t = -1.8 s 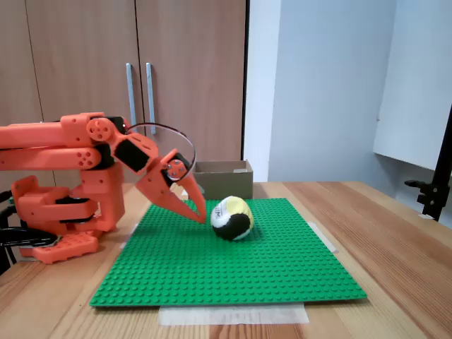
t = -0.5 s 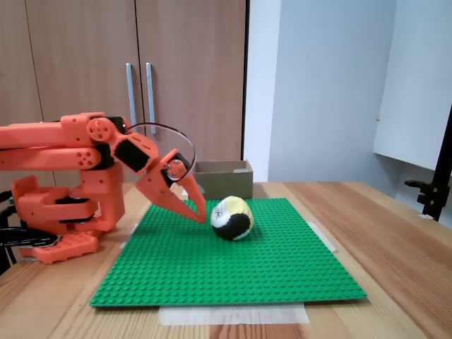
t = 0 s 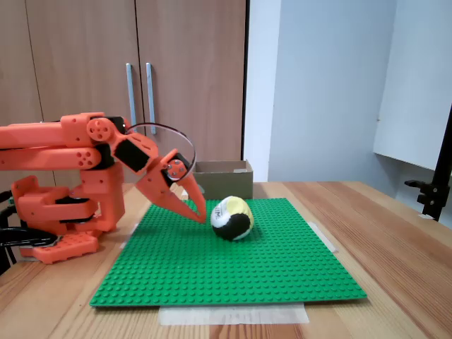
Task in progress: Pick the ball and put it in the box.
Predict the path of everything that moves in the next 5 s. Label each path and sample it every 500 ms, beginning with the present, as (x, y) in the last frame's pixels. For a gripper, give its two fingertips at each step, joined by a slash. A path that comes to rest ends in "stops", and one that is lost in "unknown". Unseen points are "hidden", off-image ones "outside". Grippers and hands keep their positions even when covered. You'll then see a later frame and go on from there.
gripper: (199, 235)/(199, 235) (199, 235)/(199, 235) (199, 235)/(199, 235) (199, 235)/(199, 235) (199, 235)/(199, 235) (199, 235)/(199, 235) (202, 228)/(202, 228) (205, 211)/(205, 211) (219, 201)/(219, 201) (222, 207)/(240, 202) (214, 216)/(258, 210)

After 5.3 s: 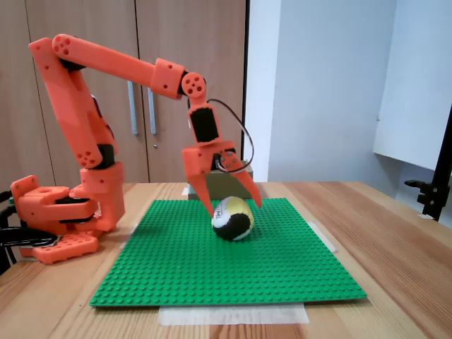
yellow, black and white ball: (232, 219) (233, 219) (232, 218) (230, 216) (236, 195) (236, 169) (229, 147) (224, 147) (220, 147) (219, 149) (221, 156)
gripper: (220, 220)/(260, 213) (224, 224)/(251, 217) (228, 222)/(240, 218) (226, 218)/(229, 217) (237, 196)/(240, 195) (246, 158)/(248, 157) (229, 146)/(231, 145) (219, 132)/(221, 131) (217, 142)/(219, 140) (220, 147)/(221, 146) (222, 150)/(223, 149)

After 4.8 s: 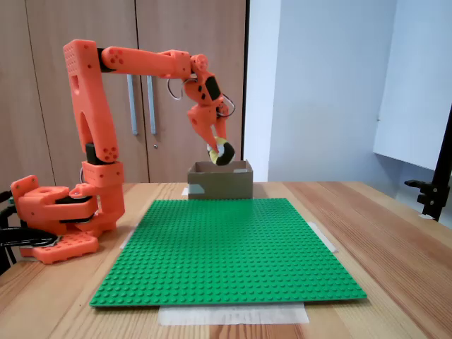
yellow, black and white ball: (221, 151) (220, 164) (220, 176) stops
gripper: (221, 150)/(222, 149) (222, 153)/(224, 152) (219, 160)/(225, 155) (222, 153)/(229, 146) (231, 130)/(231, 130) (242, 138)/(242, 138) (231, 164)/(231, 164) (220, 188)/(220, 188) (214, 196)/(214, 196) (210, 202)/(210, 202) (207, 214)/(207, 214)

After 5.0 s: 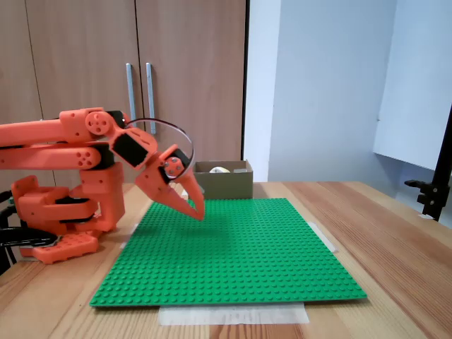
gripper: (207, 214)/(207, 214) (206, 221)/(206, 221) (204, 227)/(204, 227) (203, 231)/(203, 231) stops

